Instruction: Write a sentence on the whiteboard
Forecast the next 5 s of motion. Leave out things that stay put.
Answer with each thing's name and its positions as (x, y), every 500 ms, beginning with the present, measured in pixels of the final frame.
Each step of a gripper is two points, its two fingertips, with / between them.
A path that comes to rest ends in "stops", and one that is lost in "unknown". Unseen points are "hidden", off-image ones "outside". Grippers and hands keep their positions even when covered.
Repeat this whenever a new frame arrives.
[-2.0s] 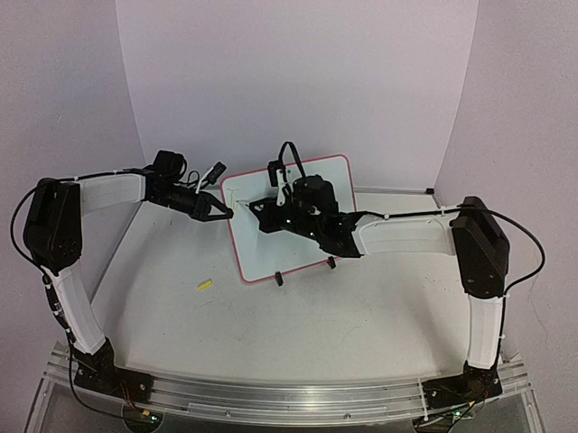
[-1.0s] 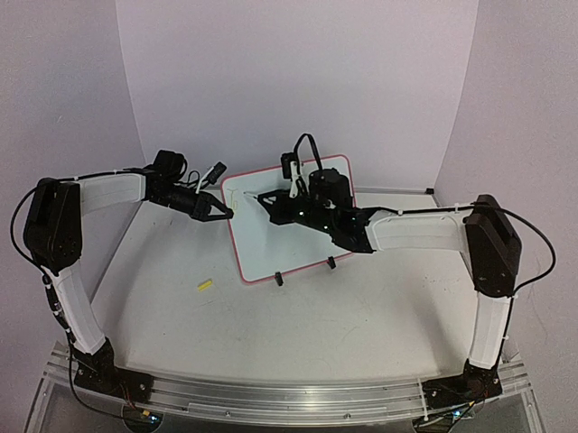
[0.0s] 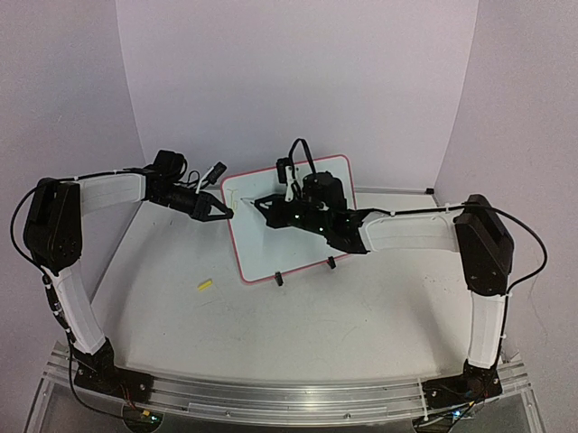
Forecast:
white marker pen: (254, 202) (251, 207) (253, 212) (255, 204) (257, 195) (258, 190) (257, 201) (259, 208) (262, 203) stops
right gripper: (254, 205)/(255, 200) (251, 210)/(252, 206) (253, 215)/(254, 210) (255, 207)/(256, 203) (256, 198)/(257, 193) (257, 193)/(258, 188) (257, 204)/(258, 199) (259, 211)/(260, 206) (262, 206)/(263, 202) stops

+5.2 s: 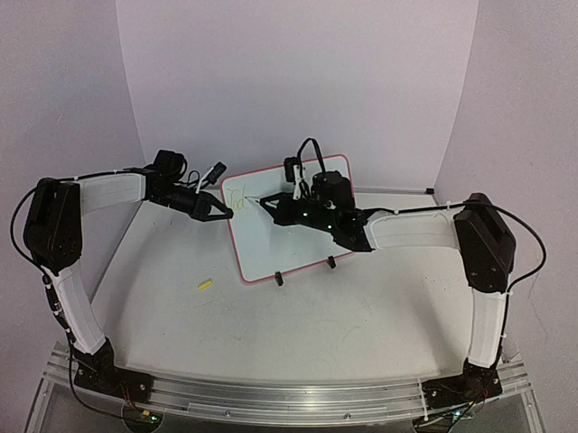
white marker pen: (259, 200) (261, 205) (263, 206) (264, 203) (264, 202) (265, 205) (266, 207) (269, 208) (270, 205) (268, 201) (267, 198)

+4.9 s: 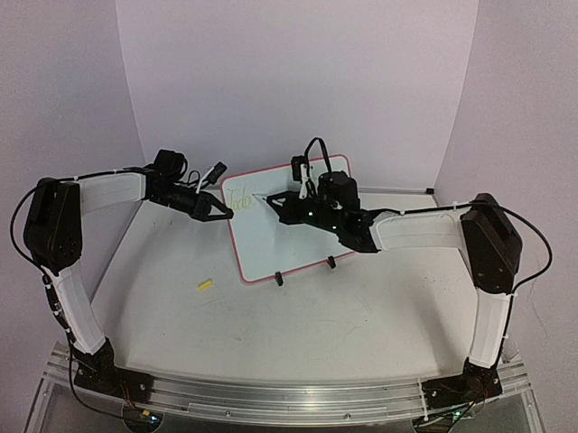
white marker pen: (267, 198) (269, 201) (272, 206) (274, 202) (272, 198) (272, 203) (271, 216) (268, 219) (271, 194) stops
right gripper: (266, 201)/(267, 197) (268, 204)/(269, 199) (271, 208)/(272, 203) (272, 204)/(273, 200) (271, 201)/(272, 196) (271, 206)/(272, 201) (270, 218)/(271, 213) (267, 221)/(268, 216) (269, 196)/(270, 191) (271, 199)/(273, 195) (273, 197)/(274, 192)

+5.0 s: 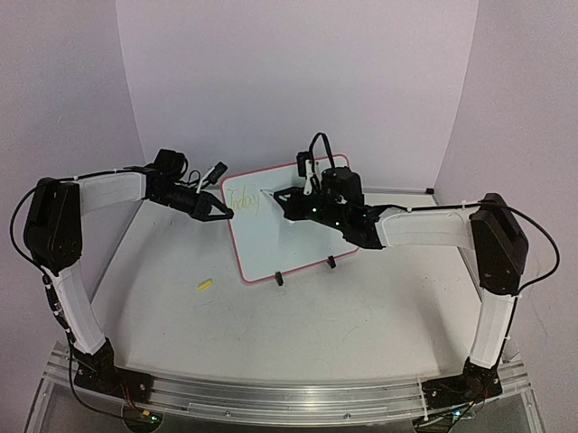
white marker pen: (275, 195) (275, 195) (275, 196) (279, 196) (282, 196) (283, 195) (281, 194) (279, 198) (281, 203) (284, 207) (285, 209)
right gripper: (273, 197)/(275, 192) (274, 197)/(275, 192) (275, 198)/(275, 194) (277, 198)/(279, 194) (280, 198)/(282, 194) (281, 197)/(283, 193) (279, 197)/(280, 192) (278, 201)/(279, 196) (280, 205)/(281, 201) (283, 209)/(284, 204) (283, 211)/(284, 207)

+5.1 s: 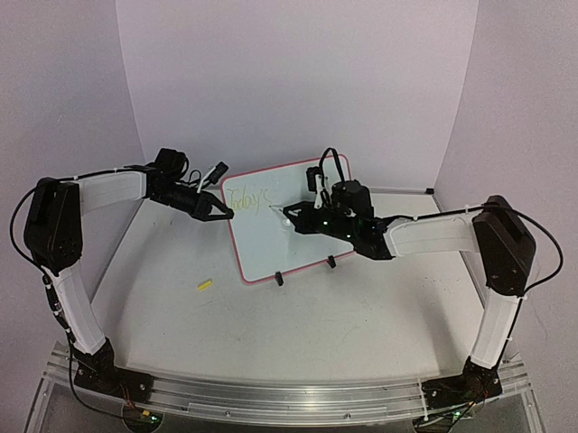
white marker pen: (284, 210) (290, 202) (296, 193) (312, 194) (311, 189) (303, 185) (297, 184) (296, 193) (296, 201) (296, 199) (296, 195)
right gripper: (283, 212)/(284, 207) (288, 203)/(289, 199) (293, 195)/(295, 190) (310, 196)/(311, 191) (309, 190)/(310, 186) (301, 188)/(302, 183) (296, 186)/(297, 181) (295, 196)/(296, 191) (295, 203)/(296, 199) (294, 202)/(295, 197) (294, 197)/(295, 193)

